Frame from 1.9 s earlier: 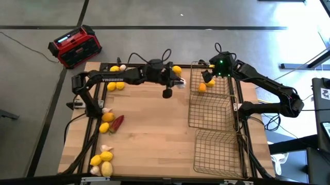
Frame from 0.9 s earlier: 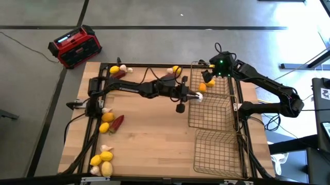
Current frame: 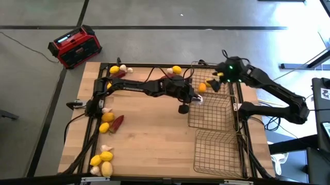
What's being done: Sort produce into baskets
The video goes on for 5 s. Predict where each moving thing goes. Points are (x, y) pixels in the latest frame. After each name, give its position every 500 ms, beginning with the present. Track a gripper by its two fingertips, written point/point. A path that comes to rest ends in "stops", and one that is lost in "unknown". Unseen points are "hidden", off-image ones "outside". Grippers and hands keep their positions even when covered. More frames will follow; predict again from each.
large white garlic bulb: (199, 100) (199, 100) (198, 100) (198, 100) (198, 100) (197, 100) (198, 103) (198, 108) stops
robot's left gripper: (200, 99)/(200, 100) (200, 99)/(200, 100) (200, 99)/(200, 100) (200, 99)/(200, 100) (200, 99)/(200, 100) (194, 95)/(193, 100) (174, 85)/(173, 90) stops
robot's right gripper: (207, 83)/(213, 76) (207, 102)/(208, 93) (201, 104)/(203, 94) (195, 106)/(196, 97) (195, 104)/(196, 98) (196, 104)/(197, 98) (198, 107)/(200, 101) (197, 111)/(199, 106) (197, 111)/(199, 106) (196, 113)/(198, 108) (194, 113)/(196, 108)

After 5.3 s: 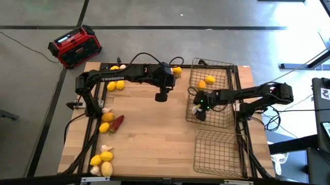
robot's left gripper: (173, 85)/(173, 90) (170, 85)/(169, 90) (168, 78)/(168, 83) (165, 73)/(166, 76) (162, 71)/(164, 77) (164, 71)/(166, 78) (163, 75)/(164, 81) (166, 73)/(167, 79) (171, 72)/(171, 78) (168, 74)/(168, 79) (166, 79)/(165, 84)
robot's right gripper: (195, 114)/(197, 106) (197, 111)/(199, 102) (200, 104)/(203, 96) (200, 102)/(204, 94) stops

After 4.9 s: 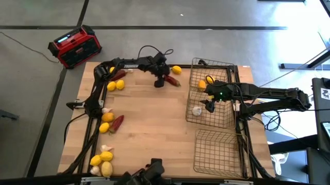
red chili pepper: (171, 81) (169, 82) (169, 81) (170, 80) (169, 80) (171, 80) (172, 79) (173, 84) (176, 90) (177, 92) (178, 92)
robot's left gripper: (167, 77)/(167, 82) (163, 81)/(163, 85) (166, 79)/(167, 83) (167, 80)/(168, 84) (165, 79)/(166, 82) (167, 80)/(167, 81) (167, 79)/(167, 79) (167, 84)/(167, 84) (172, 90)/(172, 90) (172, 91)/(172, 92) (170, 89)/(170, 94)
robot's right gripper: (200, 101)/(204, 92) (200, 101)/(204, 92) (200, 101)/(204, 92) (200, 101)/(204, 92) (200, 101)/(204, 92) (200, 100)/(204, 91) (200, 100)/(204, 91) (191, 99)/(194, 91) (179, 97)/(181, 88) (176, 94)/(177, 89) (178, 94)/(179, 89)

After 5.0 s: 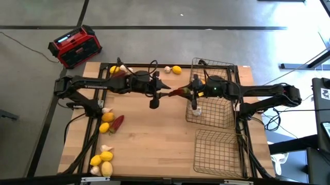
red chili pepper: (178, 92) (189, 101) (200, 117) (211, 130) hidden hidden (209, 144) (210, 149) stops
robot's left gripper: (170, 89)/(170, 94) (161, 92)/(160, 98) (162, 91)/(161, 97) (163, 90)/(162, 97) (163, 90)/(162, 97) (163, 90)/(162, 97) (163, 90)/(162, 97) (163, 90)/(162, 97) (160, 90)/(159, 97) (162, 82)/(162, 88) (164, 69)/(167, 76)
robot's right gripper: (178, 94)/(179, 89) (188, 104)/(188, 100) (200, 125)/(200, 121) (211, 132)/(212, 128) (218, 143)/(220, 140) (224, 149)/(226, 145) (219, 147)/(223, 140) (209, 139)/(212, 132) (193, 115)/(196, 108) (196, 101)/(198, 94) (198, 95)/(201, 88)

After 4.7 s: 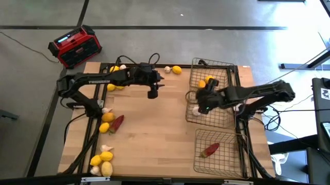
small pinkish garlic bulb: (168, 69) (168, 69) hidden hidden hidden hidden (165, 73) (165, 73) (167, 76) (174, 84) (180, 92)
robot's left gripper: (164, 79)/(165, 84) (164, 62)/(169, 69) (165, 61)/(170, 67) (166, 64)/(171, 69) (164, 65)/(169, 70) (165, 66)/(169, 73) (164, 70)/(166, 77) (165, 73)/(166, 77) (167, 72)/(168, 76) (175, 80)/(175, 85) (184, 94)/(183, 99)
robot's right gripper: (198, 97)/(201, 89) (197, 95)/(200, 88) (197, 95)/(200, 88) (196, 95)/(200, 88) (196, 95)/(200, 88) (196, 95)/(200, 88) (196, 95)/(200, 88) (196, 95)/(200, 88) (195, 95)/(199, 88) (192, 97)/(195, 90) (188, 101)/(190, 94)

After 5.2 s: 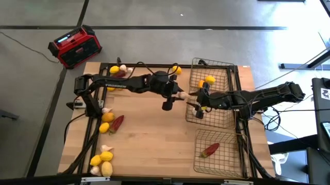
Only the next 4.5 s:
small pinkish garlic bulb: (183, 96) (183, 96) (183, 96) (186, 96) (202, 101) hidden hidden (206, 104) stops
robot's left gripper: (185, 94)/(184, 100) (185, 94)/(184, 100) (185, 94)/(183, 101) (177, 95)/(175, 103) stops
robot's right gripper: (187, 102)/(189, 95) (186, 100)/(187, 96) (186, 99)/(186, 97) (190, 98)/(190, 97) (206, 103)/(206, 102) (211, 108)/(212, 107) (212, 106)/(212, 105) (209, 105)/(209, 105) (208, 107)/(208, 106) (207, 107)/(208, 107)

